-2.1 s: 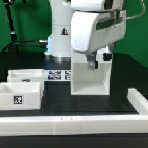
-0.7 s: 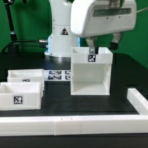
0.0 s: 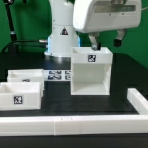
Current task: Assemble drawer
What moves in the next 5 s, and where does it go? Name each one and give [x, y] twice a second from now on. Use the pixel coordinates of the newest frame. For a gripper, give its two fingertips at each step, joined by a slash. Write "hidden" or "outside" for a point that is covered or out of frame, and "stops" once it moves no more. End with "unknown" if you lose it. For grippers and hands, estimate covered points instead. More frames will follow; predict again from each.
white drawer housing: [91, 71] [91, 71] [91, 71] [91, 71] [91, 71] [90, 71] [93, 75] [95, 79] [98, 83] [96, 82] [95, 82]
gripper: [98, 49]/[116, 46] [99, 46]/[121, 45] [99, 47]/[121, 46] [96, 52]/[119, 51] [98, 57]/[117, 56] [107, 57]/[109, 56] [107, 56]/[109, 56] [110, 59]/[111, 59] [117, 65]/[118, 65] [118, 65]/[119, 64] [117, 68]/[119, 68]

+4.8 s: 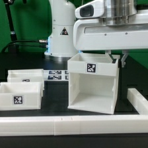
white drawer housing: [94, 82] [96, 83] [103, 81] [110, 81] [116, 81] [118, 84] [121, 86] [124, 90] [124, 91] stops
gripper: [117, 67]/[119, 67] [119, 67]/[120, 67] [117, 69]/[118, 69] [119, 69]/[120, 70] [123, 71]/[123, 71] [130, 75]/[130, 75] [129, 75]/[130, 75] [134, 79]/[134, 79] [133, 80]/[136, 81] [129, 77]/[141, 84] [123, 66]/[141, 71]

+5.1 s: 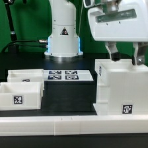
gripper: [119, 62]/[138, 65] [113, 58]/[137, 59] [80, 55]/[110, 53] [64, 59]/[93, 55] [53, 67]/[80, 64] [41, 77]/[67, 76] [41, 77]/[67, 76] [29, 84]/[55, 84] [29, 95]/[53, 95] [32, 96]/[52, 96] [40, 96]/[43, 96]

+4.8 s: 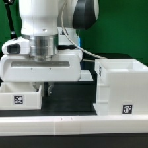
white drawer with knob: [20, 96] [21, 95] [27, 91] [31, 88] [39, 92] [46, 95] [55, 96] [62, 99] [67, 100] [72, 101] [81, 102]
gripper: [38, 96]/[46, 96] [41, 96]/[43, 96] [42, 96]/[44, 96] [50, 88]/[52, 88] [52, 89]/[54, 89] [54, 90]/[55, 89] [53, 90]/[53, 90] [53, 93]/[53, 92] [58, 96]/[58, 95] [58, 96]/[58, 95] [68, 98]/[68, 97]

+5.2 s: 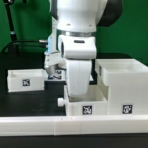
white drawer with knob: [85, 103] [85, 104] [85, 106] [86, 106] [87, 107] [87, 107] [88, 106] [89, 106] [91, 106] stops
gripper: [72, 99]/[71, 98] [71, 99]/[71, 99] [73, 101]/[72, 100] [72, 102]/[72, 101] [74, 103]/[74, 102] [77, 102]/[77, 102] [75, 103]/[74, 102] [76, 103]/[76, 102] [79, 102]/[79, 102] [79, 103]/[79, 98] [74, 91]/[73, 81]

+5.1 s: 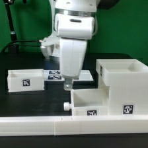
white drawer with knob: [91, 107] [91, 107] [91, 107] [91, 107] [91, 107] [99, 106] [112, 106] [120, 106] stops
gripper: [70, 88]/[69, 78] [51, 87]/[52, 76] [43, 99]/[43, 86] [45, 103]/[45, 90] [53, 106]/[51, 92] [67, 107]/[64, 93] [80, 106]/[78, 92] [88, 105]/[86, 91] [76, 102]/[77, 89] [61, 89]/[64, 77] [54, 83]/[59, 72]

